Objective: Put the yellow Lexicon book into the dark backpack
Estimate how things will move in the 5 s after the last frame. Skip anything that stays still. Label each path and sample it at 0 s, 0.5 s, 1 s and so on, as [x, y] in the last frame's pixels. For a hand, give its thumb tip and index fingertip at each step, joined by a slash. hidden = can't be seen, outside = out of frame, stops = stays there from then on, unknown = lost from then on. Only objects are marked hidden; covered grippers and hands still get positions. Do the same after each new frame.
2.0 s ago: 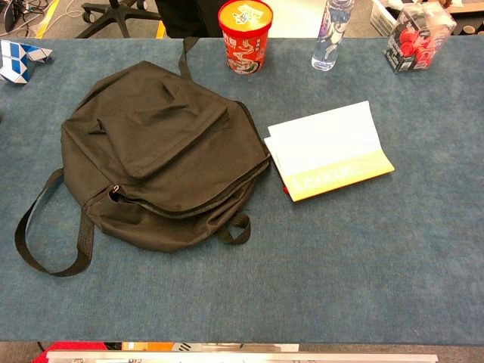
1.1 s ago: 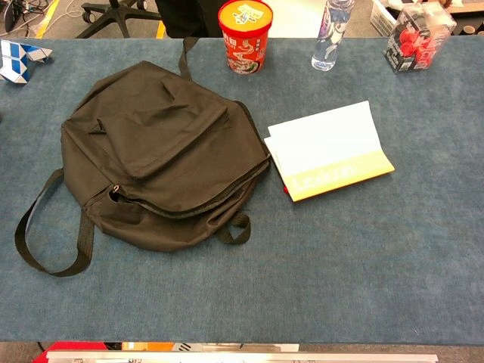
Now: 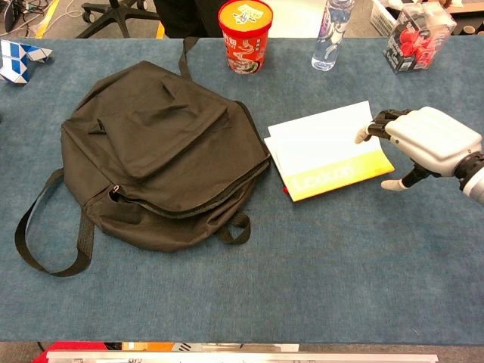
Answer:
yellow and white Lexicon book: [330, 150] [330, 150] [327, 152] [320, 149] [311, 135] [304, 127] [315, 112] [352, 75] [418, 50] [446, 45] [450, 50]
left hand: outside outside outside outside outside outside outside outside [45, 198]/[86, 147] [98, 211]/[145, 165] [133, 219]/[182, 173]
right hand: [383, 185]/[357, 141] [367, 188]/[341, 147] [360, 188]/[336, 149] [351, 176]/[331, 144] [341, 151]/[327, 135] [337, 131]/[332, 124] [346, 110]/[341, 99] [387, 64]/[386, 48] outside outside outside

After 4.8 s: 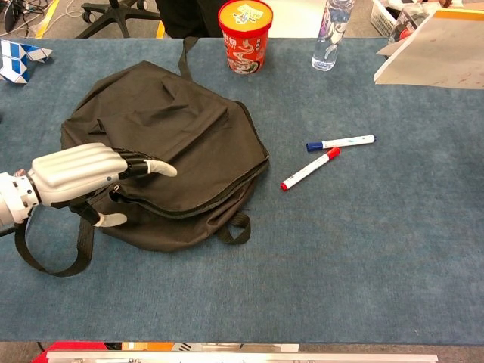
yellow and white Lexicon book: [448, 49] [452, 50] [457, 51] [461, 48] [461, 47] [444, 49] [389, 68] [320, 85] [257, 94] [225, 104] [196, 109]
dark backpack: [165, 157] [165, 157] [165, 157] [165, 157] [165, 157] [164, 154] [162, 143] [161, 134] [160, 126] [160, 122] [160, 118]
left hand: [125, 219]/[175, 173] [145, 221]/[192, 172] [164, 218]/[203, 170] [177, 194]/[192, 168] [178, 171]/[173, 158] [159, 120]/[144, 110] [145, 85]/[124, 75] [144, 68]/[120, 57] [141, 57]/[116, 44] [132, 52]/[107, 38] [124, 48]/[98, 33]
right hand: outside outside outside outside outside outside [417, 61]/[417, 39] [359, 71]/[355, 51] [293, 80]/[287, 63] [258, 88]/[250, 72] [227, 89]/[218, 74]

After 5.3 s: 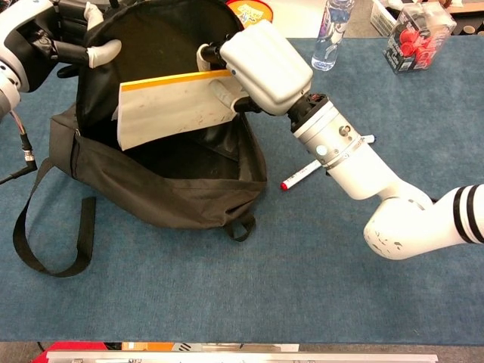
yellow and white Lexicon book: [179, 107] [179, 119] [172, 123] [163, 123] [170, 144] [181, 144] [185, 154] [172, 142] [160, 141] [178, 149] [180, 160]
dark backpack: [160, 116] [158, 113] [157, 111] [155, 109] [153, 108] stops
left hand: [119, 45]/[93, 30] [112, 43]/[86, 26] [106, 42]/[81, 24] [102, 41]/[77, 22] [95, 39]/[72, 17] [92, 40]/[69, 17] [93, 41]/[70, 17] [93, 45]/[72, 20] [85, 44]/[64, 19] [85, 45]/[64, 20] [85, 51]/[64, 25]
right hand: [213, 84]/[203, 70] [208, 97]/[197, 84] [199, 102]/[189, 91] [190, 103]/[179, 91] [198, 135]/[188, 121] [208, 135]/[199, 123] [211, 149]/[203, 137] [199, 138]/[190, 124] [185, 145]/[161, 118] [194, 152]/[158, 104] [235, 162]/[194, 89]

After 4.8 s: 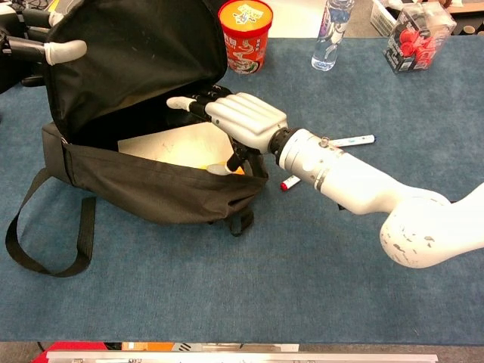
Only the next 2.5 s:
dark backpack: [150, 108] [153, 113] [158, 143] [161, 156] [162, 159] [162, 160]
left hand: [85, 47]/[64, 21] [85, 57]/[65, 30] [105, 113]/[95, 79] [101, 174]/[132, 112] [98, 165]/[128, 87] [26, 120]/[35, 54]
right hand: [209, 169]/[169, 102] [274, 152]/[232, 70] [404, 113]/[380, 10] [441, 115]/[425, 11] [468, 117]/[456, 15] outside

